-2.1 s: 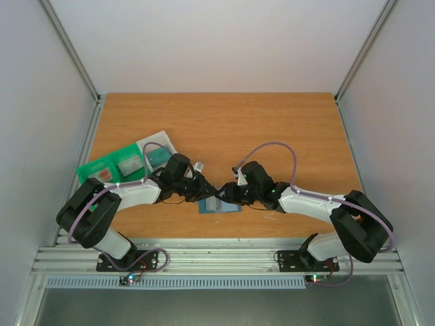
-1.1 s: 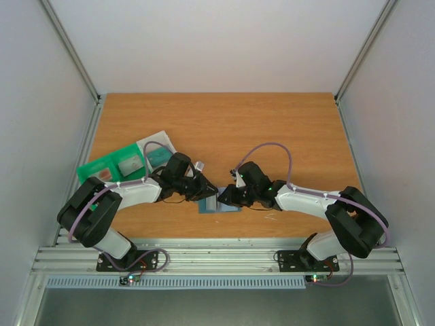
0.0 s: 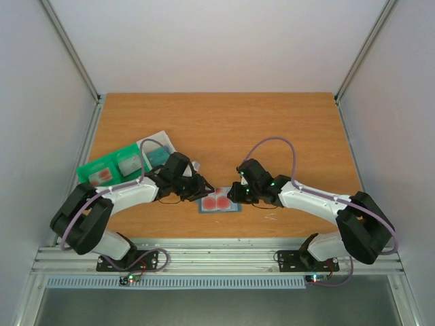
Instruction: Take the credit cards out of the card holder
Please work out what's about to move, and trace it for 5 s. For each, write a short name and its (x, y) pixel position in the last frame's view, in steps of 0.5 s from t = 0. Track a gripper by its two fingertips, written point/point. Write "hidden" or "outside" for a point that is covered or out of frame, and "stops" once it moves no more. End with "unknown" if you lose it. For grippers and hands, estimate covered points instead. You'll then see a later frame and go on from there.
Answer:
white card with red circles: (223, 199) (223, 199) (222, 199) (220, 198) (210, 194) (203, 183) (203, 176) (204, 176) (207, 188) (208, 199) (209, 206)
robot's left gripper: (210, 194)/(216, 191) (215, 197)/(220, 194) (219, 195)/(219, 195) (218, 193)/(218, 193) (207, 189)/(207, 189) (198, 181)/(198, 181) (197, 174)/(197, 174) (198, 173)/(198, 173) (198, 185)/(201, 183) (192, 205)/(192, 206) (195, 205)/(195, 205)
robot's right gripper: (228, 197)/(231, 196) (229, 199)/(231, 198) (229, 200)/(231, 199) (229, 199)/(231, 199) (230, 199)/(232, 198) (218, 190)/(225, 189) (212, 185)/(218, 185) (212, 183)/(212, 183) (218, 195)/(218, 195) (224, 205)/(224, 205) (223, 211)/(223, 211)

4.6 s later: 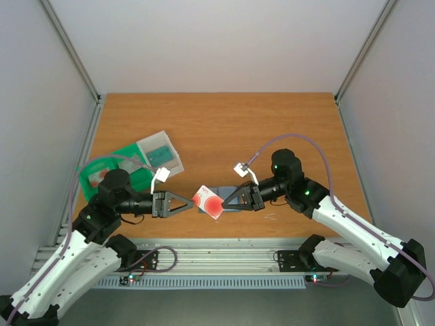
white card with red circles: (209, 202) (209, 207) (205, 200) (192, 185) (148, 169) (114, 171) (102, 173) stops
robot's left gripper: (192, 205)/(193, 206) (195, 205)/(195, 205) (193, 200)/(193, 200) (187, 183)/(187, 183) (141, 166)/(141, 166) (104, 169)/(104, 169) (95, 166)/(95, 166) (93, 164)/(93, 164) (95, 164)/(95, 164) (98, 165)/(98, 165) (98, 167)/(98, 166)
robot's right gripper: (224, 207)/(224, 207) (222, 212)/(222, 211) (226, 212)/(227, 197) (225, 209)/(232, 192) (225, 208)/(232, 192) (223, 204)/(231, 188) (222, 202)/(232, 188) (219, 198)/(229, 185) (216, 197)/(226, 184) (217, 193)/(227, 179) (218, 193)/(228, 180)

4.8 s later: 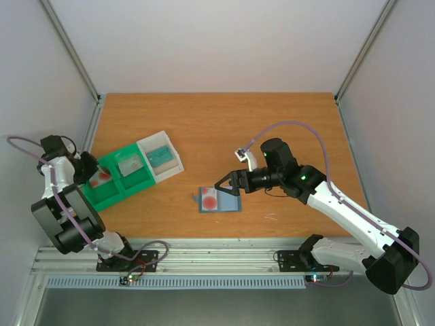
robot's left gripper: (98, 167)/(99, 166) (96, 169)/(99, 166) (91, 173)/(98, 165) (84, 175)/(98, 157) (108, 167)/(122, 150) (146, 165)/(157, 157) (188, 180)/(189, 180) (205, 191)/(205, 190) (204, 200)/(205, 200) stops
robot's right gripper: (218, 193)/(228, 179) (218, 193)/(228, 179) (221, 191)/(233, 177) (224, 192)/(236, 180) (224, 189)/(233, 185) (221, 187)/(226, 186) (215, 193)/(219, 192) (216, 198)/(218, 197) stops

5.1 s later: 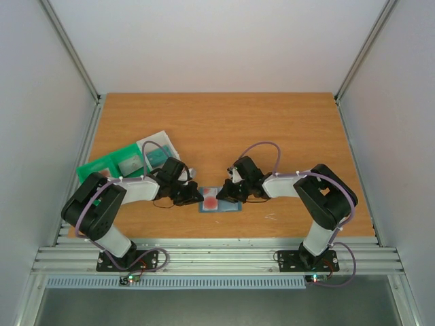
second white card with red circles: (211, 199) (211, 199) (211, 199) (211, 199) (212, 199) (219, 198) (224, 198) (222, 200) (220, 203) stops
robot's left gripper: (205, 200)/(205, 200) (205, 200)/(206, 200) (205, 200)/(205, 200) (205, 200)/(205, 200) (205, 200)/(206, 199) (205, 200)/(206, 200) (202, 198)/(206, 197) (202, 186)/(209, 185) (205, 196)/(207, 196) stops
robot's right gripper: (216, 199)/(216, 199) (218, 199)/(218, 199) (217, 199)/(219, 199) (217, 198)/(218, 198) (219, 198)/(219, 198) (225, 194)/(225, 194) (231, 194)/(231, 194) (229, 194)/(229, 194) (226, 200)/(226, 200) stops

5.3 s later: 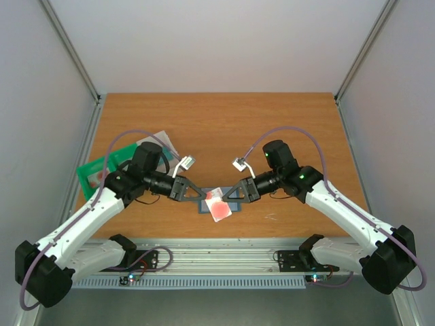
second white card with red circles: (217, 204) (211, 191) (175, 165) hidden hidden (101, 176) stops
robot's left gripper: (206, 198)/(206, 198) (201, 187)/(201, 187) (170, 163)/(170, 163) (133, 151)/(133, 151) (97, 153)/(97, 153) (88, 165)/(88, 165) (95, 163)/(95, 163) (96, 164)/(96, 164) (100, 167)/(100, 167) (103, 169)/(103, 168) (96, 168)/(99, 165)
robot's right gripper: (224, 202)/(224, 199) (223, 201)/(228, 187) (223, 199)/(228, 185) (220, 195)/(226, 183) (219, 194)/(225, 184) (217, 192)/(223, 182) (215, 185)/(222, 176) (213, 180)/(221, 173) (212, 177)/(222, 170) (214, 176)/(225, 168) (215, 176)/(227, 168)

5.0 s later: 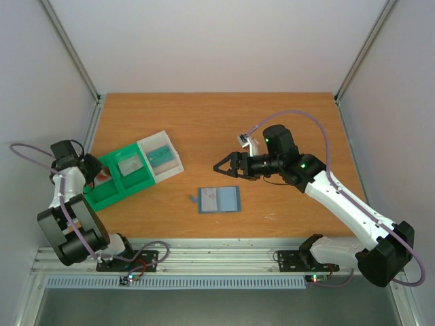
robot's left gripper: (96, 168)/(99, 165) (90, 171)/(97, 162) (97, 161)/(99, 158) (98, 167)/(100, 164) (99, 172)/(102, 168) (97, 168)/(104, 158) (109, 166)/(121, 149) (132, 162)/(146, 150) (150, 172)/(166, 162) (163, 184)/(180, 175) (179, 190)/(188, 184)
robot's right gripper: (215, 176)/(227, 168) (217, 175)/(229, 167) (217, 175)/(230, 167) (217, 176)/(230, 169) (217, 177)/(231, 169) (219, 179)/(233, 172) (220, 184)/(232, 181) (218, 194)/(223, 193) (213, 200)/(217, 198) (212, 201)/(215, 200) (207, 205)/(209, 205)

